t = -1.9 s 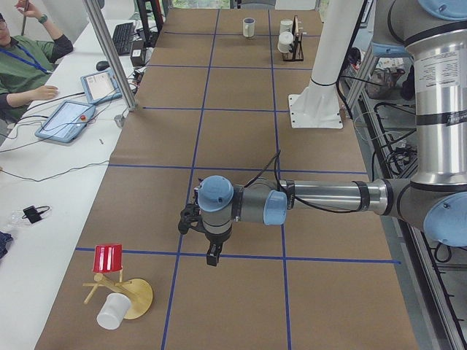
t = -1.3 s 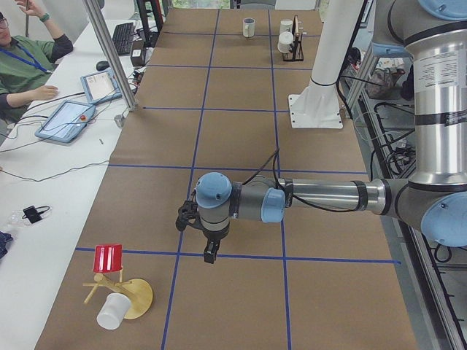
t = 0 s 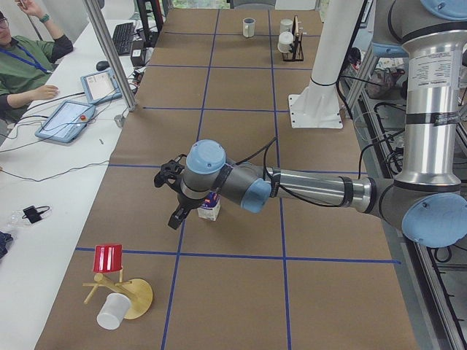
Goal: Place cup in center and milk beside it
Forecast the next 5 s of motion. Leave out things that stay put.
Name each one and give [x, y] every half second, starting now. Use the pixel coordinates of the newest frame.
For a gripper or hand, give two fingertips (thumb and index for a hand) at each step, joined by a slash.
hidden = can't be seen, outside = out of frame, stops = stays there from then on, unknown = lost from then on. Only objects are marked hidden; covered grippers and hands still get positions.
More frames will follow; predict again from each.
white mug: [249, 28] [249, 28] [249, 28] [249, 28] [249, 28] [243, 28] [234, 28] [225, 38] [217, 53] [216, 70] [227, 87]
robot's left gripper: [176, 225]/[192, 205] [175, 224]/[191, 203] [175, 222]/[191, 202] [175, 222]/[191, 202] [177, 224]/[193, 204] [178, 227]/[194, 206] [179, 229]/[195, 208] [179, 230]/[195, 209] [179, 231]/[195, 210] [180, 234]/[196, 213] [180, 236]/[196, 215]
robot's right gripper: [228, 4]/outside [229, 9]/[228, 3] [241, 20]/[239, 13] [248, 25]/[244, 18] [252, 26]/[249, 21] [251, 26]/[251, 26] [241, 26]/[241, 26] [218, 26]/[218, 26] [207, 46]/[207, 45] [216, 71]/[217, 71] [226, 94]/[226, 93]

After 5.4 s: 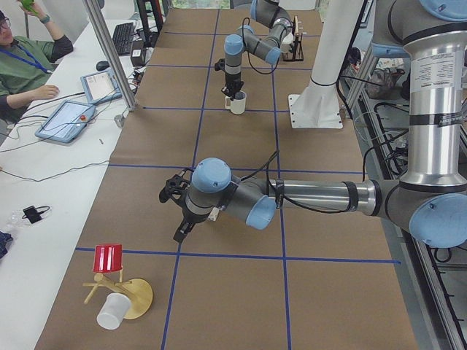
blue and white milk carton: [209, 201] [209, 201] [209, 201] [209, 201] [209, 201] [209, 201] [209, 201] [209, 201] [208, 195] [207, 184] [209, 156]
human hand (raised, with wristwatch) on the left: [23, 9]/[19, 4] [22, 10]/[18, 4] [22, 10]/[18, 5] [25, 9]/[21, 3] [28, 7]/[25, 2] [31, 6]/[27, 1] [32, 6]/[29, 1] [34, 5]/[31, 1] [37, 5]/[34, 0] [40, 4]/[38, 0] [41, 3]/[38, 0]
robot's left gripper: [181, 237]/[196, 216] [181, 239]/[196, 217] [177, 230]/[193, 209] [178, 206]/[193, 186] [193, 190]/[202, 169] [197, 195]/[204, 175] [202, 197]/[209, 181] [204, 201]/[210, 190] [204, 194]/[210, 183] [202, 182]/[207, 172] [199, 154]/[201, 144]
robot's right gripper: [232, 101]/[233, 100] [224, 95]/[229, 92] [205, 61]/[214, 53] [201, 34]/[204, 25] [211, 11]/[210, 3] [228, 1]/outside [232, 1]/outside stops

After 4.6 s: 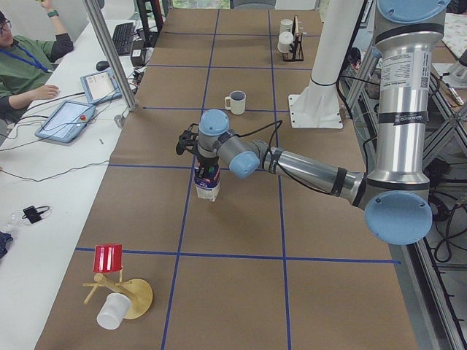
blue and white milk carton: [207, 182] [209, 151] [212, 120] [228, 108] [234, 107] stops
human hand (raised, with wristwatch) on the left: [41, 4]/[39, 0] [40, 3]/[38, 0] [40, 3]/[38, 0] [34, 5]/[32, 1] [30, 6]/[27, 1] stops
robot's left gripper: [202, 179]/[206, 169] [199, 150]/[201, 140] [208, 116]/[209, 108] [226, 102]/[227, 96] [233, 102]/[233, 96] [231, 103]/[232, 96] [226, 102]/[229, 90] [207, 106]/[214, 95] [178, 151]/[192, 138] [174, 217]/[187, 197] [190, 247]/[201, 222]
robot's right gripper: [232, 1]/outside [234, 3]/outside [240, 5]/outside stops

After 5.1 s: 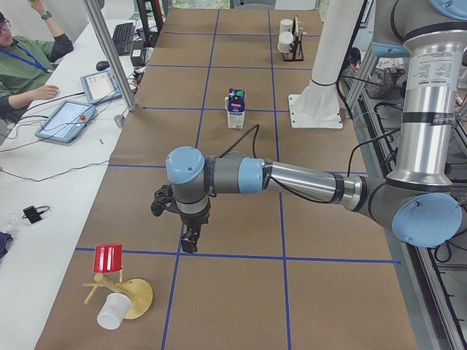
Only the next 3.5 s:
robot's left gripper: [194, 250]/[205, 224] [197, 254]/[208, 228] [199, 256]/[210, 231] [199, 258]/[210, 232] stops

